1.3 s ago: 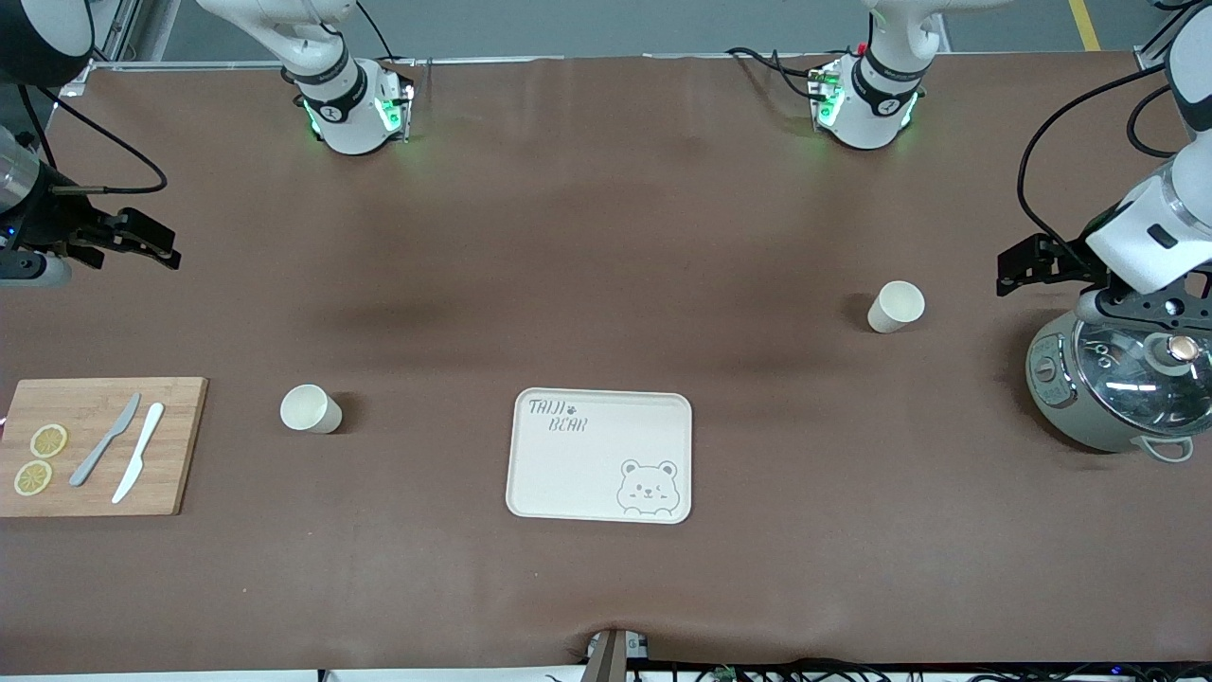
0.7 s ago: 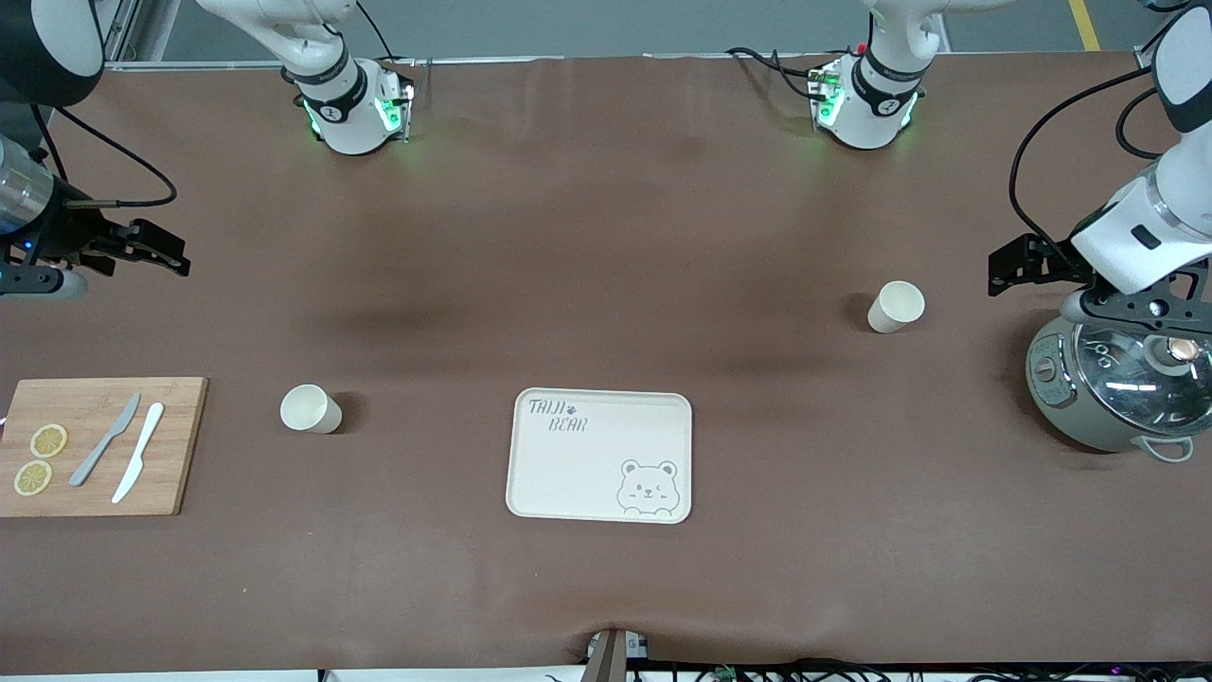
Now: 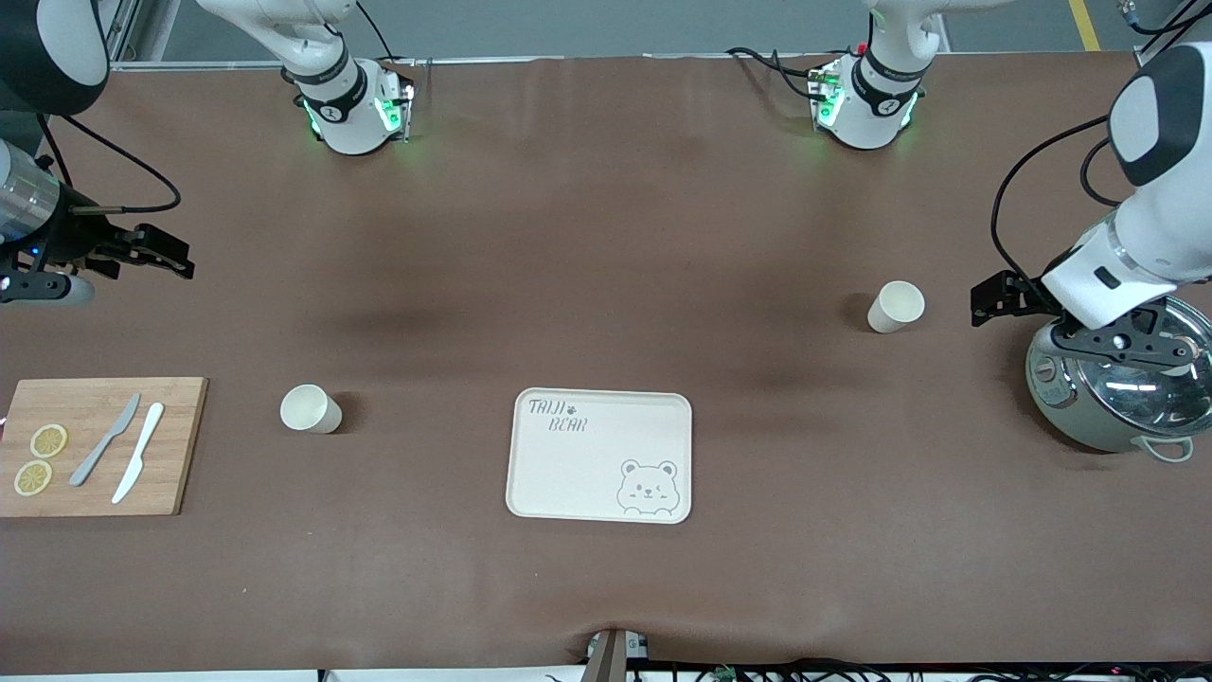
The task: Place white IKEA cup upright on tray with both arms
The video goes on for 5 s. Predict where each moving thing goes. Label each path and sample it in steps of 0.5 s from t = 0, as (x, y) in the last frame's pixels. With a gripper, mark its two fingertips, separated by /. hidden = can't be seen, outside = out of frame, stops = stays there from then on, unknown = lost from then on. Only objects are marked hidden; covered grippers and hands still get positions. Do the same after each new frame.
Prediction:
robot's left gripper: (975, 322)/(1047, 333) (941, 326)/(1006, 337) (940, 321)/(1000, 332) (930, 318)/(986, 329) (914, 309)/(967, 319) (904, 302)/(956, 312) (903, 301)/(954, 311) (910, 302)/(960, 312) (907, 305)/(957, 315) stops
robot's right gripper: (122, 273)/(190, 273) (123, 274)/(191, 274) (123, 274)/(191, 274) (124, 275)/(191, 275) (124, 275)/(191, 275) (123, 276)/(191, 275) (107, 279)/(177, 278) (117, 292)/(187, 290) (145, 340)/(210, 339) (169, 381)/(231, 380) (190, 406)/(247, 406)

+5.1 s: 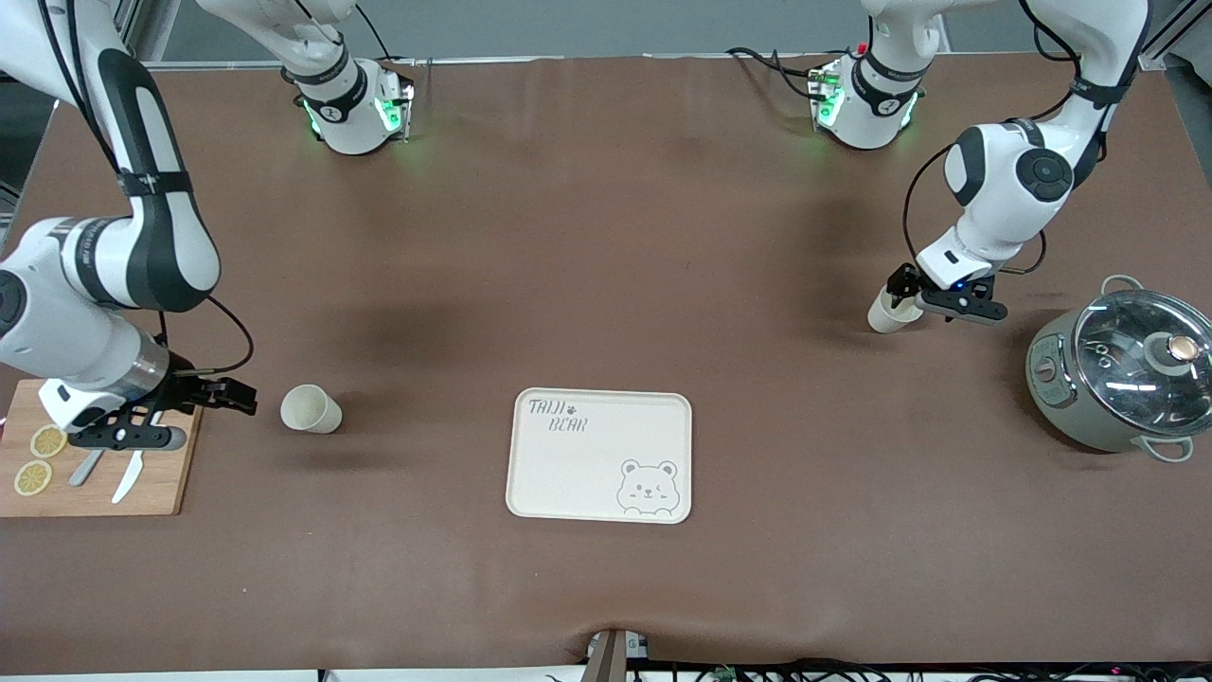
white cup: (894, 309) (894, 315) (894, 322) (892, 328) (844, 344) (787, 363) (724, 381) (686, 397) (663, 406) (641, 411) (630, 414)
robot's left gripper: (895, 306)/(945, 318) (901, 313)/(926, 319) (912, 318)/(914, 319) (913, 333)/(915, 334) (865, 349)/(868, 349) (805, 367)/(808, 368) (744, 386)/(746, 386) (708, 401)/(711, 401) (681, 412)/(684, 412) (662, 416)/(665, 416) (644, 422)/(647, 422)
robot's right gripper: (195, 409)/(252, 409) (214, 420)/(268, 421) (233, 418)/(285, 418) (246, 412)/(296, 412) (252, 411)/(302, 411) (256, 414)/(305, 414) (259, 415)/(308, 414) (272, 417)/(301, 417) (284, 418)/(295, 418) stops

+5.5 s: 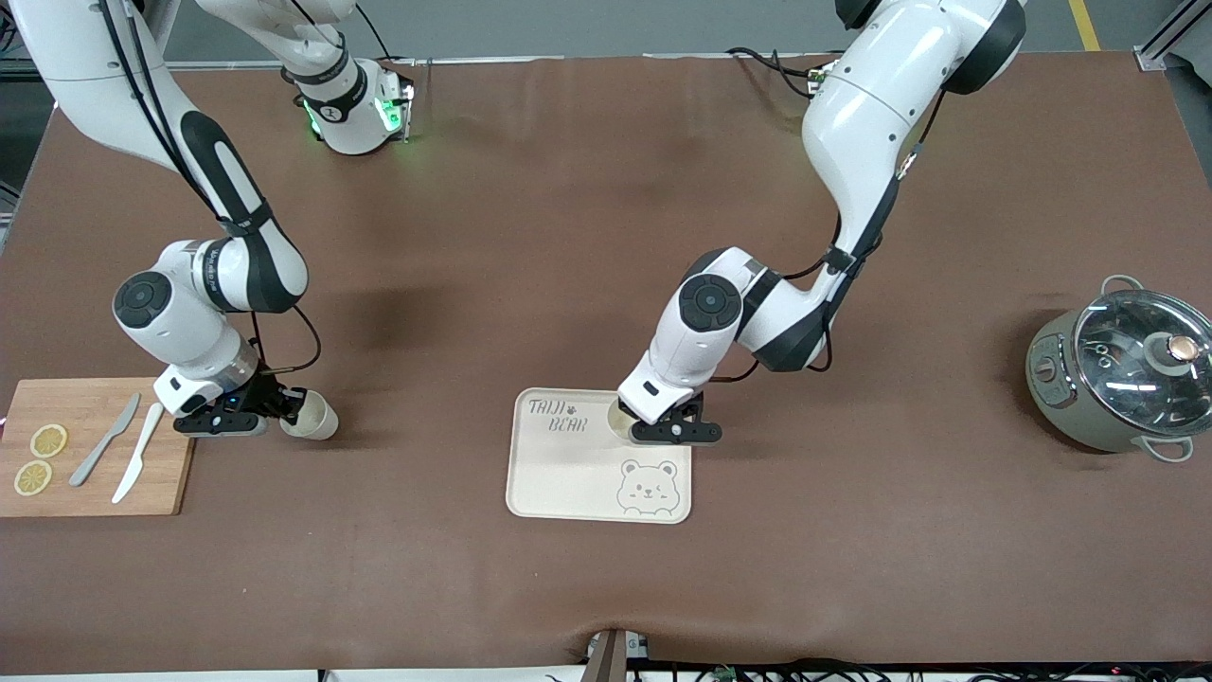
white cup: (309, 415) (303, 417) (277, 398) (285, 390) (294, 383) (314, 383) (345, 384) (415, 398) (468, 413) (500, 423) (532, 433)
robot's left gripper: (647, 423)/(650, 423) (656, 423)/(659, 423) (656, 423)/(661, 423) (649, 420)/(672, 422) (639, 421)/(678, 425) (638, 424)/(678, 428) (651, 428)/(693, 431) (702, 430)/(747, 436) (743, 427)/(804, 434) (870, 435)/(932, 449) (958, 432)/(1020, 446)
robot's right gripper: (290, 420)/(292, 420) (285, 421)/(287, 421) (255, 399)/(257, 399) (260, 381)/(262, 381) (274, 382)/(276, 382) (274, 382)/(277, 382) (324, 380)/(326, 381) (400, 392)/(402, 394) (455, 405)/(457, 406) (504, 413)/(506, 415) (528, 425)/(530, 426)

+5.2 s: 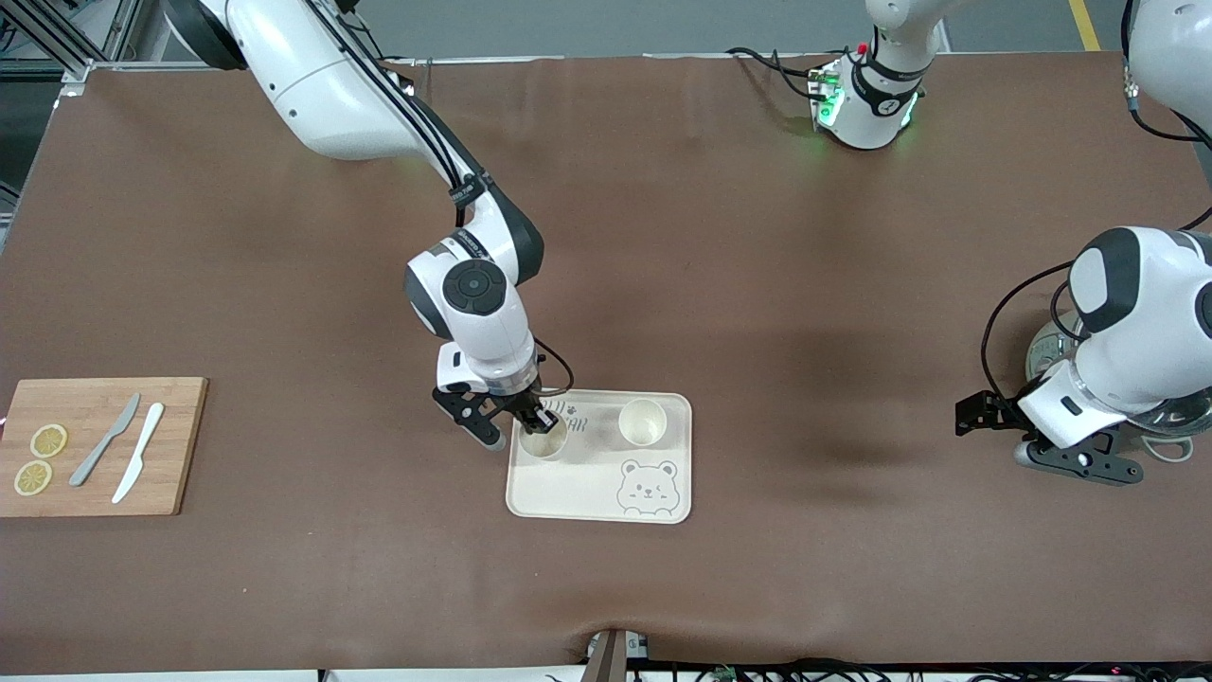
robot's left gripper: (961, 431)/(1022, 444) (967, 410)/(1032, 420) (953, 360)/(1021, 368) (956, 318)/(1028, 325) (959, 295)/(1032, 302) (990, 277)/(1069, 284) (973, 283)/(1052, 290) (972, 282)/(1051, 289) (979, 276)/(1059, 286) (982, 278)/(1062, 290) (974, 282)/(1052, 294)
robot's right gripper: (531, 427)/(532, 428) (532, 432)/(534, 434) (532, 435)/(533, 436) (527, 432)/(539, 440) (513, 423)/(551, 451) (492, 412)/(535, 444) (364, 359)/(422, 385) (177, 329)/(248, 339) (105, 330)/(175, 336) (134, 328)/(200, 333) (138, 325)/(203, 330)

